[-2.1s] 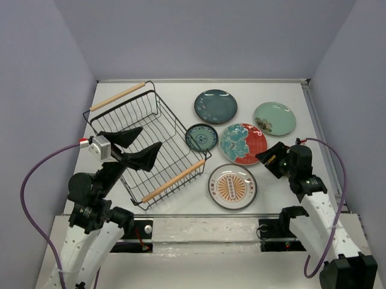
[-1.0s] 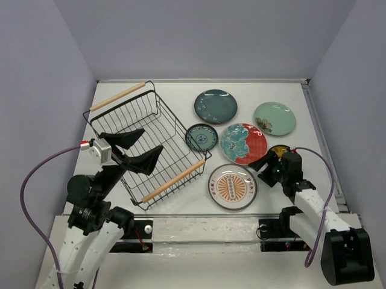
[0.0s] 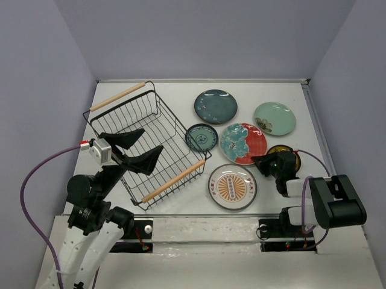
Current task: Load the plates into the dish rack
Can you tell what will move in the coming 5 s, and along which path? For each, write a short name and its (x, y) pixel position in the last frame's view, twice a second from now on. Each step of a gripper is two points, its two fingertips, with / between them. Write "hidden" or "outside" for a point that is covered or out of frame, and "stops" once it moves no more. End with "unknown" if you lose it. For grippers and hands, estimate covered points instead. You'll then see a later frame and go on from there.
red and teal floral plate: (243, 144) (248, 128) (238, 99) (182, 87) (156, 103) hidden hidden hidden hidden hidden (156, 115)
robot's left gripper: (145, 128)/(163, 143) (145, 128)/(164, 144) (141, 127)/(160, 142) (115, 129)/(138, 137) (111, 132)/(133, 138) (111, 132)/(133, 138) (111, 132)/(133, 138) (112, 132)/(134, 138) (112, 132)/(134, 139) (112, 132)/(134, 138) (114, 131)/(136, 137)
robot's right gripper: (253, 156)/(254, 158) (262, 150)/(262, 151) (258, 100)/(260, 100) (198, 77)/(200, 77) (162, 93)/(163, 93) (165, 92)/(166, 91) (164, 93)/(165, 92) (161, 104)/(162, 103) (158, 102)/(159, 102) (153, 101)/(163, 96) (160, 101)/(177, 94)

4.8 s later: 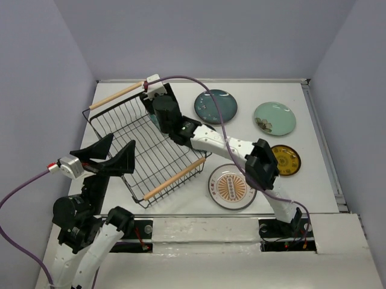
white plate with orange sunburst: (232, 187) (232, 187) (232, 187) (232, 187) (232, 187) (229, 179) (245, 164) (234, 107) (179, 90) (146, 98) (144, 108)
robot's left gripper: (113, 131)/(135, 138) (114, 131)/(136, 137) (115, 130)/(137, 135) (115, 130)/(137, 136) (115, 130)/(138, 136) (115, 130)/(137, 136) (115, 130)/(137, 136) (115, 130)/(137, 136) (113, 130)/(135, 135) (103, 133)/(125, 134) (102, 133)/(124, 133)
robot's right gripper: (152, 95)/(167, 90) (223, 125)/(228, 124) (244, 176)/(255, 181) (246, 184)/(261, 193) (247, 188)/(255, 194) (245, 187)/(246, 188) (265, 167)/(266, 167) (258, 108)/(259, 108) (188, 76)/(189, 76) (156, 90)/(157, 89) (155, 98)/(156, 98)

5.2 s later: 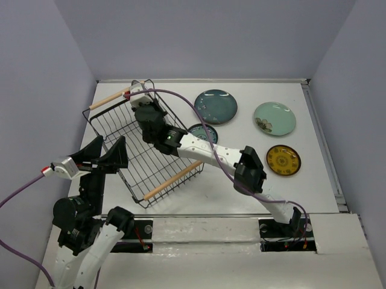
white plate with orange sunburst: (146, 105) (150, 115) (150, 120) (152, 121) hidden (153, 121) stops
small blue patterned plate: (201, 138) (201, 138) (201, 138) (201, 138) (201, 138) (201, 138) (202, 138) (203, 126) (186, 81) (157, 100) (138, 117)
robot's left gripper: (102, 133)/(124, 134) (102, 133)/(124, 134) (103, 133)/(125, 134) (102, 134)/(124, 134) (104, 132)/(126, 132) (110, 130)/(132, 131) (110, 130)/(133, 131) (109, 130)/(132, 131) (92, 136)/(112, 130) (75, 146)/(91, 134) (75, 146)/(91, 134)
robot's right gripper: (156, 97)/(157, 97) (157, 106)/(158, 106) (154, 112)/(155, 112) (148, 118)/(158, 112) (188, 103)/(192, 102) (220, 134)/(227, 136) (213, 138)/(217, 140) (227, 132)/(228, 132) (198, 74)/(199, 74) (148, 105)/(149, 104) (146, 112)/(147, 112)

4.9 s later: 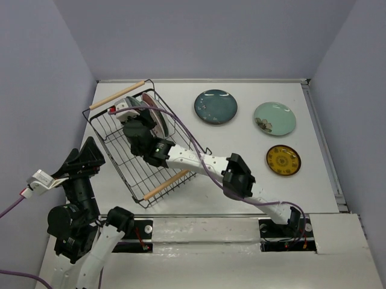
small blue patterned plate: (138, 114) (139, 125) (141, 128) (143, 125) (144, 124) (146, 126) (150, 127) stops
robot's left gripper: (75, 146)/(91, 134) (75, 146)/(90, 134) (76, 146)/(91, 134) (76, 146)/(92, 134) (76, 145)/(92, 134) (76, 145)/(92, 134) (78, 145)/(93, 134) (85, 140)/(102, 134) (87, 139)/(104, 135) stops
robot's right gripper: (146, 108)/(147, 108) (148, 117)/(148, 117) (150, 120)/(150, 120) (150, 118)/(151, 117) (153, 116)/(153, 115) (153, 120)/(153, 120) (147, 119)/(155, 114) (244, 99)/(251, 101) (294, 126)/(299, 133) (290, 125)/(294, 133) (283, 126)/(283, 126)

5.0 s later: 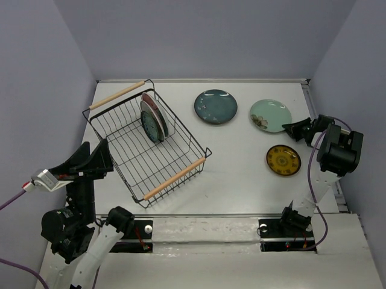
light green flower plate: (271, 116) (254, 98) (209, 79) (135, 98) (131, 111) (139, 117) (139, 120) stops
robot's right gripper: (283, 126)/(283, 127) (285, 110)/(285, 111) (235, 80)/(236, 80) (149, 92)/(150, 92) (143, 105)/(144, 104) (145, 107)/(146, 106) (144, 111)/(145, 111) (143, 114)/(145, 114) (136, 116)/(148, 110) (216, 98)/(225, 98) (304, 157)/(310, 170)

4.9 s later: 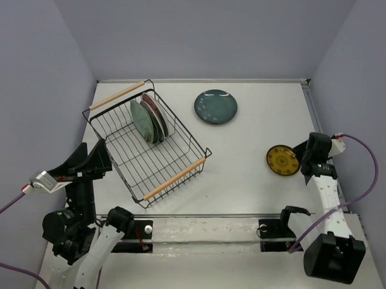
small yellow patterned plate: (283, 160) (283, 160) (280, 154) (229, 116) (174, 99) (162, 114) (163, 116) (170, 125) (173, 132) (138, 125) hidden
robot's left gripper: (85, 140)/(103, 136) (87, 140)/(105, 136) (87, 140)/(105, 137) (89, 138)/(108, 136) (119, 126)/(140, 125) (135, 123)/(152, 122) (149, 120)/(150, 120) (164, 129)/(165, 129) (154, 124)/(166, 132) (77, 132)/(97, 123) (86, 135)/(107, 126)
robot's right gripper: (297, 147)/(304, 157) (293, 162)/(299, 174) (290, 165)/(290, 165) (275, 117)/(276, 118) (194, 95)/(194, 95) (181, 108)/(181, 108) (180, 111)/(181, 111) (180, 130)/(184, 121) (180, 123)/(181, 122) (148, 114)/(149, 114) (135, 120)/(137, 119)

